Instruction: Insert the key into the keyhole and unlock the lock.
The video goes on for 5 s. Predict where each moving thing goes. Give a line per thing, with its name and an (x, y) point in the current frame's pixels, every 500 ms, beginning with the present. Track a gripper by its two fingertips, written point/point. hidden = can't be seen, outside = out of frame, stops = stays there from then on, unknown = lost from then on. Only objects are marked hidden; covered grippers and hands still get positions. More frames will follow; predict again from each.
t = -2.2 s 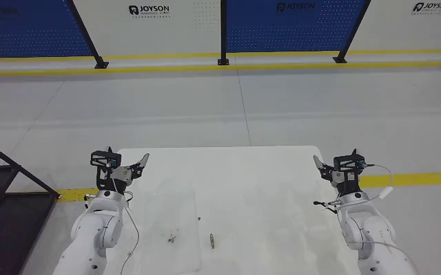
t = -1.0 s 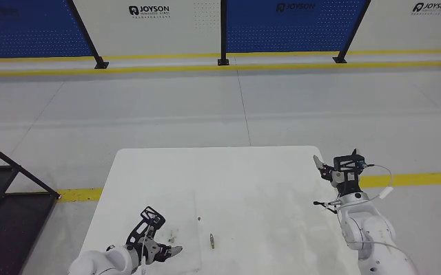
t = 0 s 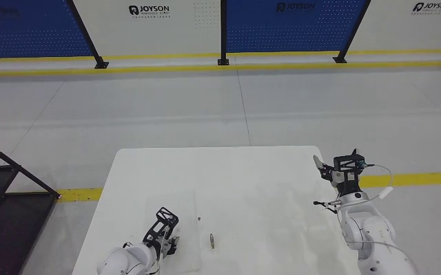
brass padlock: (212, 241) (212, 241) (212, 241) (212, 241) (212, 241) (212, 241) (212, 241) (212, 241) (212, 241) (213, 234) (215, 210)
robot's left gripper: (170, 231)/(182, 240) (171, 235)/(180, 242) (174, 235)/(175, 236) (172, 228)/(172, 228) (166, 224)/(166, 225) (162, 216)/(162, 216) (156, 213)/(157, 214) (156, 213)/(157, 214) (156, 213)/(157, 214) (156, 213)/(157, 214) (160, 211)/(160, 211)
robot's right gripper: (311, 157)/(355, 151) (311, 157)/(355, 151) (311, 157)/(355, 151) (311, 157)/(355, 151) (311, 157)/(355, 151) (311, 157)/(355, 151) (241, 214)/(266, 182) (207, 261)/(224, 221) (204, 261)/(220, 226) (209, 239)/(210, 238) (212, 204)/(212, 204)

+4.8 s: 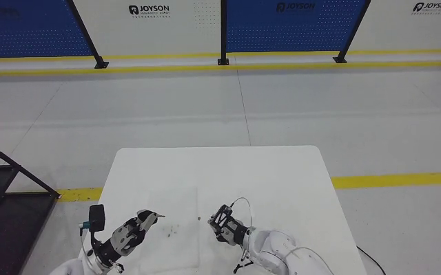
small silver key: (159, 216) (171, 211) (175, 204) (177, 199) (176, 203) (185, 207) (186, 207) stops
brass padlock: (214, 222) (217, 192) (213, 196) (210, 198) (209, 201) (206, 201) (203, 204) stops
robot's left gripper: (157, 213)/(157, 213) (165, 207)/(165, 208) (171, 198)/(171, 198) (171, 198)/(171, 198) (169, 200)/(169, 201) (177, 205)/(177, 205) (178, 205)/(178, 205) (180, 205)/(179, 205) (181, 198)/(179, 213) (178, 200)/(177, 209) (180, 203)/(180, 208)
robot's right gripper: (209, 223)/(210, 222) (212, 190)/(212, 189) (206, 195)/(206, 194) (206, 195)/(206, 194) (205, 198)/(205, 197) (202, 198)/(202, 197) (198, 201)/(198, 200) stops

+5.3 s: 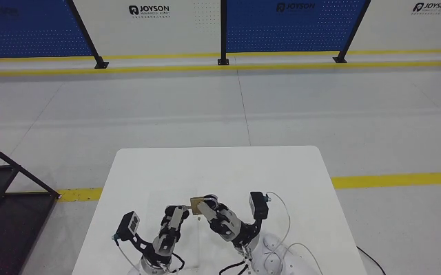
small silver key: (188, 208) (192, 209) (195, 210) (196, 210) (196, 211) (196, 215) (196, 218) (196, 220) (197, 219) (199, 216) (195, 213)
brass padlock: (202, 205) (203, 205) (205, 205) (206, 205) (205, 207) (205, 209) (205, 211) (205, 212) (207, 211) (211, 208) (204, 204)
robot's left gripper: (181, 205)/(181, 206) (184, 205)/(184, 205) (191, 207)/(191, 208) (191, 207)/(192, 209) (191, 207)/(192, 210) (194, 212)/(194, 212) (192, 220)/(192, 220) (193, 222)/(194, 223) (196, 222)/(196, 222) (195, 220)/(196, 221) (162, 195)/(182, 228)
robot's right gripper: (198, 202)/(198, 201) (196, 204)/(196, 203) (199, 204)/(199, 203) (202, 203)/(202, 202) (201, 205)/(201, 204) (201, 205)/(201, 204) (201, 208)/(201, 208) (199, 210)/(199, 209) (199, 211)/(199, 211) (200, 210)/(200, 209) (202, 197)/(202, 197)

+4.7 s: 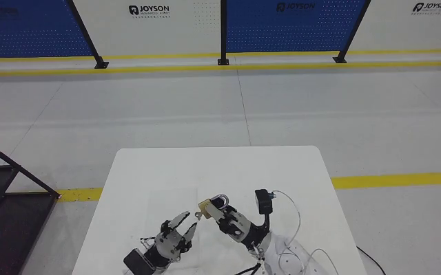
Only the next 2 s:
small silver key: (200, 214) (190, 218) (178, 242) (181, 240) (184, 239)
brass padlock: (212, 206) (197, 209) (180, 231) (184, 230) (186, 230)
robot's left gripper: (185, 212)/(198, 225) (150, 196)/(163, 223) (142, 197)/(152, 215) stops
robot's right gripper: (205, 204)/(205, 203) (188, 213)/(188, 213) (173, 236)/(175, 235) (164, 238)/(187, 224) (186, 231)/(204, 210)

